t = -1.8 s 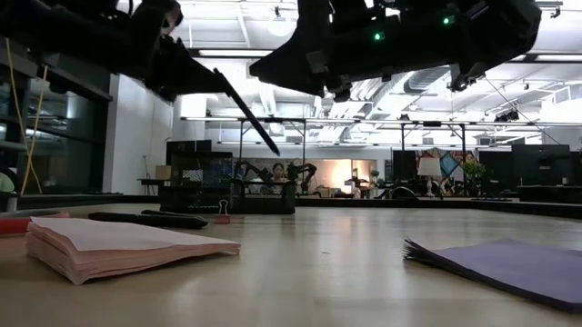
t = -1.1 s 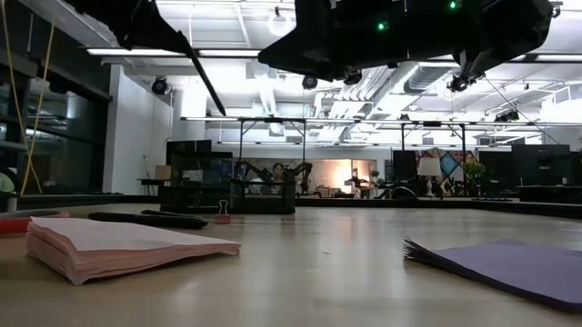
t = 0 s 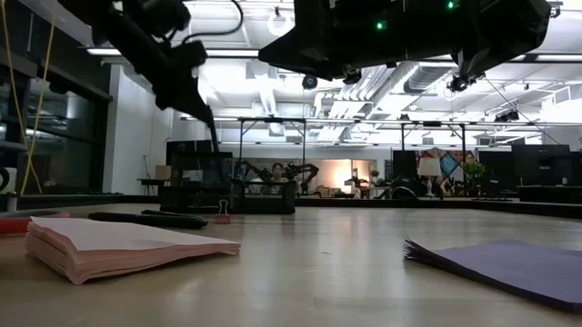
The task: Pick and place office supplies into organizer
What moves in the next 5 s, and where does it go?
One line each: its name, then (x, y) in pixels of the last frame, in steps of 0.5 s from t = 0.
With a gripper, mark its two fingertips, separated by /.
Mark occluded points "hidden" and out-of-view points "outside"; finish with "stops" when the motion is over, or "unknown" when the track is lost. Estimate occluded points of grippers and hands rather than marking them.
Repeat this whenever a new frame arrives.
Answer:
black pen: (215, 143) (209, 165) (201, 174) (199, 175) (199, 175) hidden hidden hidden hidden hidden hidden
robot's left gripper: (210, 118)/(210, 118) (208, 137)/(210, 137) (209, 133)/(215, 131) (209, 130)/(203, 120) (212, 131)/(201, 127) (222, 181)/(214, 182) (228, 197)/(220, 198) (229, 200)/(220, 200) (230, 211)/(221, 212) (232, 210)/(223, 211) (226, 212)/(225, 212)
robot's right gripper: (261, 56)/(269, 60) (261, 57)/(269, 62) (261, 70)/(269, 74) (261, 77)/(269, 80) (261, 77)/(270, 81) (262, 80)/(270, 84) stops

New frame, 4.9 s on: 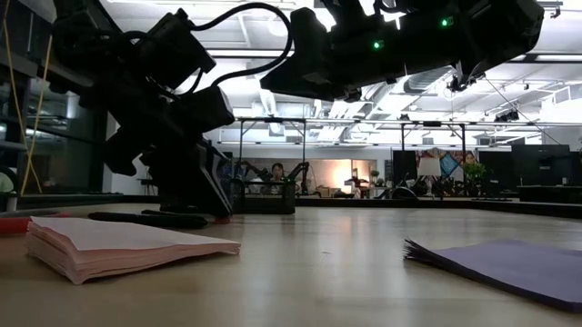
black pen: hidden hidden hidden hidden (199, 175) (199, 175) (203, 175) (208, 175) (212, 175) stops
red binder clip: (223, 214) (224, 214) (225, 214) (222, 193) (208, 163) hidden hidden hidden hidden hidden hidden
black mesh desk organizer: (226, 187) (226, 187) (226, 187) (226, 187) (226, 187) (226, 187) (231, 187) (237, 187) (243, 187) stops
robot's left gripper: (227, 211)/(225, 211) (225, 212)/(225, 212) (230, 211)/(230, 211) (223, 189)/(223, 189) (210, 158)/(210, 158) (204, 173)/(204, 174) (204, 176)/(205, 176) (203, 176)/(207, 178) (210, 175)/(208, 172) (212, 160)/(211, 160) (176, 112)/(160, 103)
robot's right gripper: (262, 84)/(270, 88) (262, 85)/(270, 88) (262, 87)/(270, 90) (263, 88)/(271, 91) (263, 89)/(271, 92) (263, 88)/(271, 92) (263, 89)/(271, 92) (263, 90)/(271, 93) (263, 94)/(271, 98) (264, 101)/(272, 103) (264, 107)/(272, 110)

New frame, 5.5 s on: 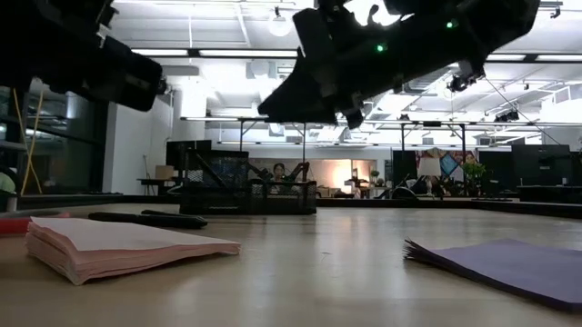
robot's left gripper: (131, 56)/(101, 43) (123, 37)/(98, 24) (123, 75)/(103, 65) (118, 90)/(98, 82) stops
robot's right gripper: (260, 111)/(269, 118) (285, 138)/(297, 147) (314, 148)/(322, 159) (343, 129)/(349, 142) (380, 134)/(390, 150) (398, 139)/(410, 149) (421, 155)/(436, 159) (468, 163)/(480, 167) (479, 170)/(503, 172) (450, 185)/(469, 187) (435, 207)/(481, 214)

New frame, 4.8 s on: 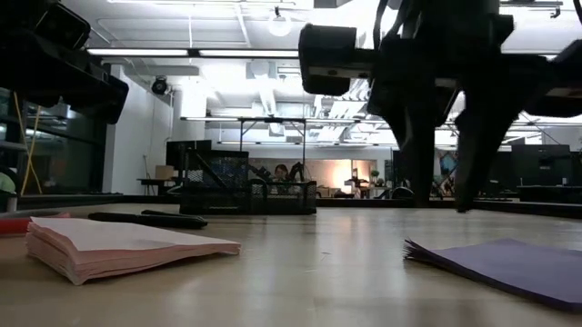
purple sticky note pad: (520, 268) (520, 268) (518, 268) (512, 269) (511, 270) (503, 270) (498, 268) (492, 266) (479, 251) (437, 253) (417, 258)
robot's right gripper: (431, 204)/(464, 208) (435, 204)/(523, 217) (431, 223)/(565, 246) (428, 228)/outside (461, 281)/outside (412, 224)/(545, 236) (413, 268)/(540, 265) (413, 300)/(541, 291) (399, 292)/(507, 291) (346, 246)/(435, 251) (327, 225)/(409, 233)

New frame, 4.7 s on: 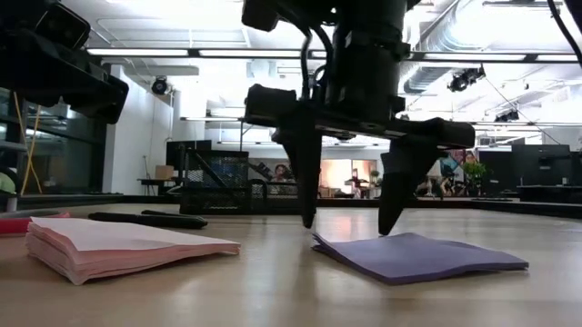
purple sticky note pad: (415, 256) (420, 259) (405, 270) (403, 272) (403, 272) (403, 272) (403, 272) (403, 272) (403, 272) (400, 272) (358, 267)
robot's right gripper: (313, 227)/(383, 234) (348, 231)/(427, 235) (297, 215)/(386, 233) (238, 191)/(324, 223) (241, 182)/(337, 219) (308, 176)/(398, 204) (295, 122)/(373, 163) (345, 170)/(423, 195) (356, 244)/(434, 254) (374, 257)/(411, 261) (364, 253)/(365, 253)

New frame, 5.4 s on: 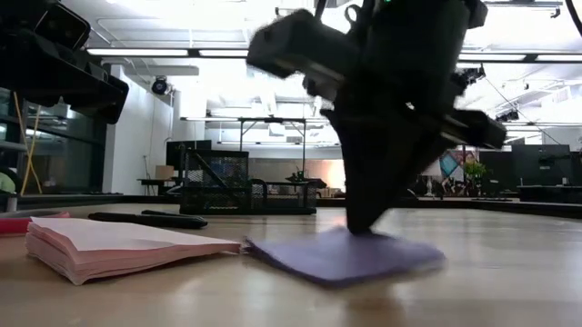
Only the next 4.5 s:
purple sticky note pad: (344, 255) (321, 208) (302, 173) (298, 143) (278, 140) (280, 207) stops
robot's right gripper: (354, 227)/(354, 227) (323, 167)/(323, 167) (306, 138)/(306, 138) (304, 116)/(304, 116) (285, 117)/(285, 117) (285, 148)/(285, 148) (271, 139)/(271, 139) (268, 110)/(269, 111) (233, 59)/(234, 69) (240, 153)/(245, 158)

